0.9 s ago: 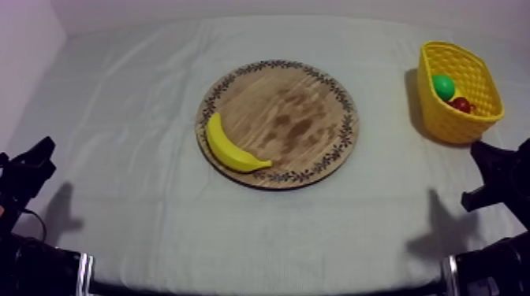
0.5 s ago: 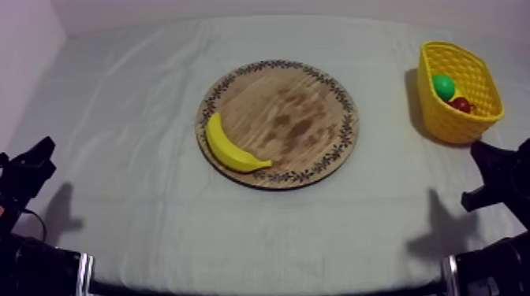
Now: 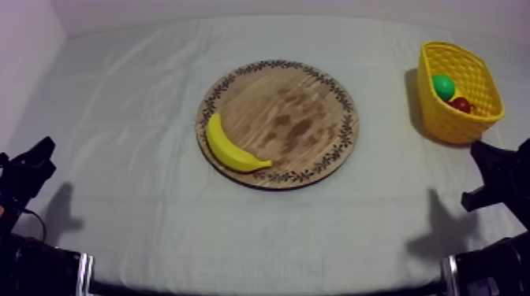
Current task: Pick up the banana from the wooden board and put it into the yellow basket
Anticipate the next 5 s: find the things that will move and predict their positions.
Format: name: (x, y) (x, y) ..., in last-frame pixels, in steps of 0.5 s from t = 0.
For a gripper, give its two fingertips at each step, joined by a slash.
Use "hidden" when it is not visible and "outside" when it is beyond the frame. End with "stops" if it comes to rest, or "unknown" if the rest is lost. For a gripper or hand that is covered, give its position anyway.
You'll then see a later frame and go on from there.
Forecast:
robot's right gripper: (481, 154)/(481, 154) (477, 155)/(477, 155) (477, 141)/(477, 141) (486, 63)/(486, 62) (416, 31)/(416, 30) (347, 91)/(348, 90) (283, 118)/(284, 118) (238, 106)/(263, 81) (229, 125)/(271, 85) (224, 151)/(263, 113) (231, 154)/(261, 124)

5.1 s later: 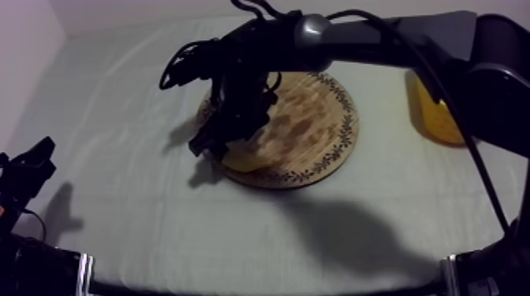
yellow banana: (231, 150) (231, 150) (248, 131) (327, 75) (405, 18) (423, 44) (442, 70) (460, 96) stops
robot's right gripper: (230, 152)/(257, 125) (236, 158)/(251, 141) (240, 131)/(256, 115) (302, 44)/(319, 33) (402, 19)/(420, 15) (459, 53)/(477, 51) (462, 59)/(497, 59) (471, 69)/(487, 67) (490, 131)/(490, 131) (476, 164)/(477, 164) (483, 152)/(484, 152)

